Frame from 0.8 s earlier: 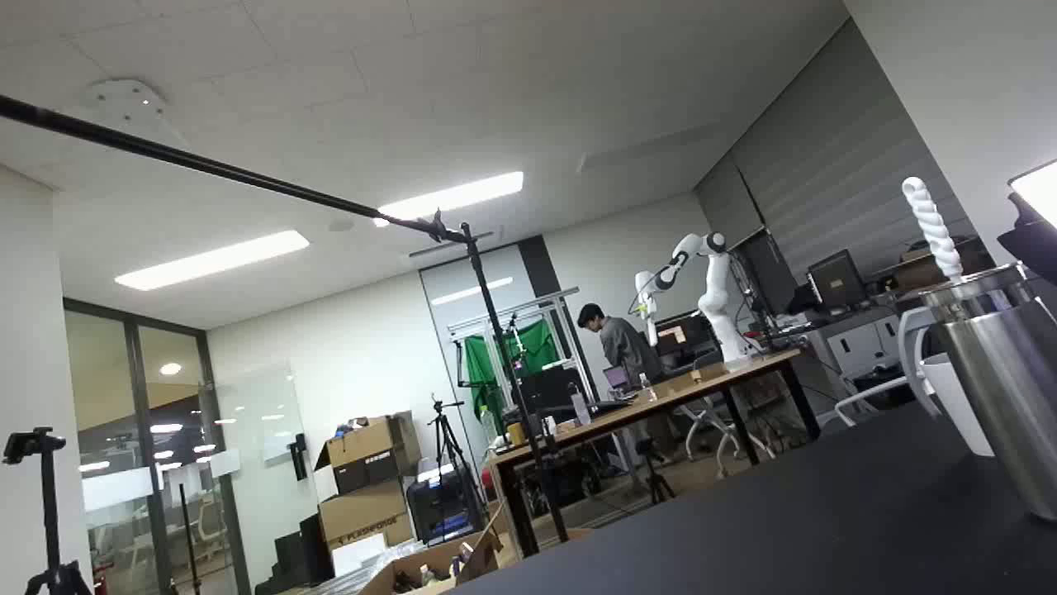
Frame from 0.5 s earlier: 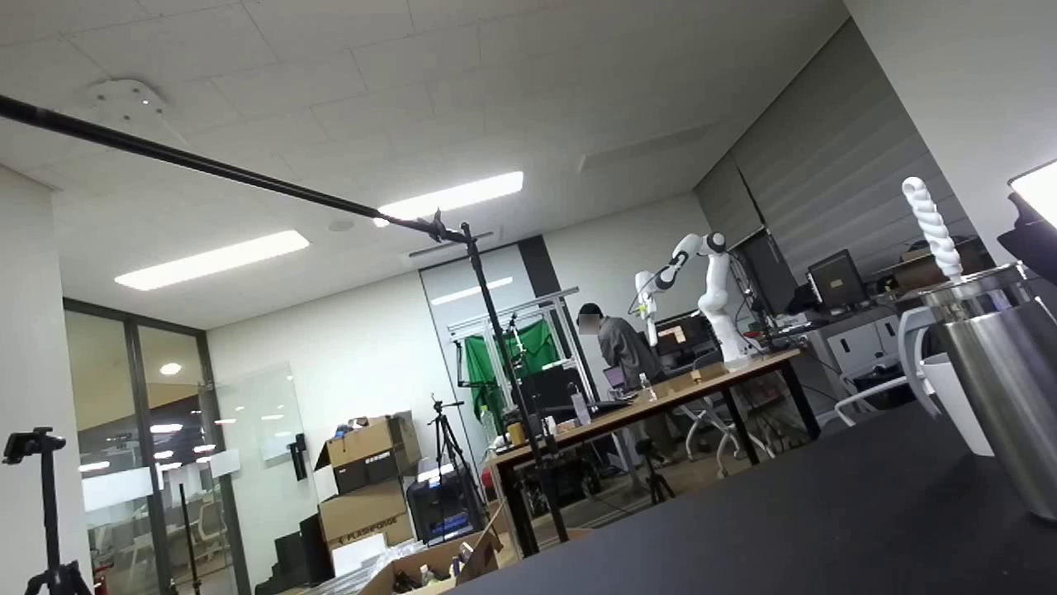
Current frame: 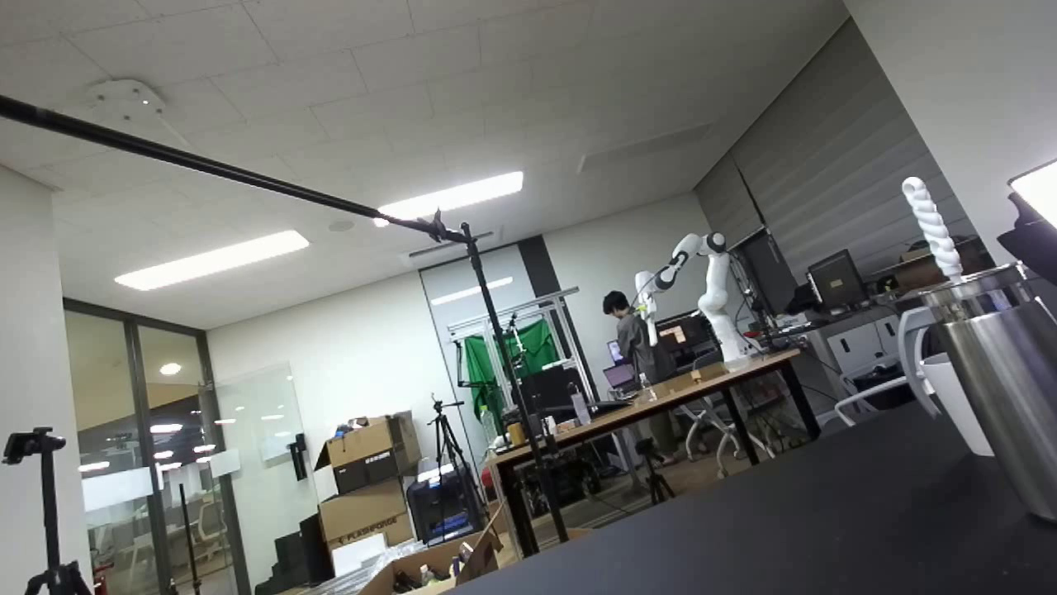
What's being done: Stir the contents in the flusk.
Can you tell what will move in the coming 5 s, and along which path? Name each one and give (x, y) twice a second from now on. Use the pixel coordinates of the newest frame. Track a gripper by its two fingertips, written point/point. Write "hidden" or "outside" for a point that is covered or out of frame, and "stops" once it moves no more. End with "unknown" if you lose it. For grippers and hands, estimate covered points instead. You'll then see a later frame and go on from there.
white twisted stirrer: (941, 246) (941, 246) (941, 246) (941, 246) (941, 246) (941, 246) (954, 246) (980, 236) (977, 212) (1022, 203) (1038, 202)
steel flask with grey handle: (1004, 383) (1004, 383) (1004, 383) (1004, 383) (1004, 383) (1004, 383) (1009, 382) (1011, 382) (1014, 381) (1032, 356) (1042, 343)
gripper: outside outside/(1030, 65) (1017, 144)/(974, 166) (1011, 184)/(945, 223) (990, 193)/(910, 236) (981, 210)/(917, 244) (970, 228)/(949, 239) (991, 220)/(977, 226) (983, 154)/(969, 158) (1038, 167)/(1024, 170) outside

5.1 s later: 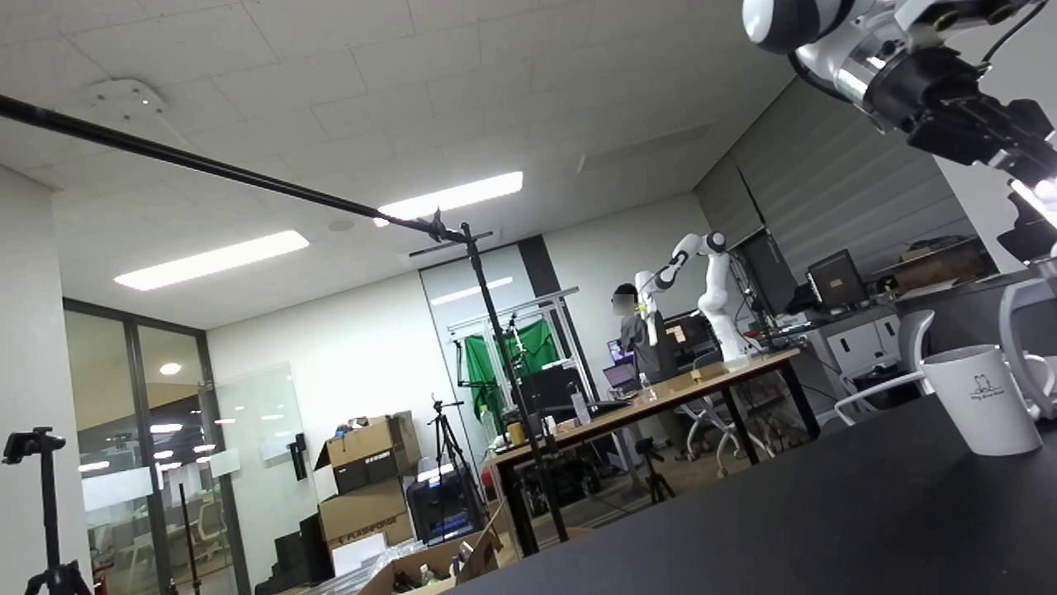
white twisted stirrer: (1037, 202) (1014, 183) hidden hidden (1052, 129) hidden (1037, 188) hidden (1047, 174) (1023, 178) hidden
steel flask with grey handle: (1042, 342) (1042, 342) (1043, 342) (1042, 343) (1039, 344) (1043, 342) (1043, 342) (1046, 339) (1049, 337) (1038, 345) (1054, 324)
gripper: outside/(1051, 181) (995, 110)/(985, 112) outside outside outside outside (1021, 110)/(1015, 112) outside outside (996, 92)/(989, 94) outside

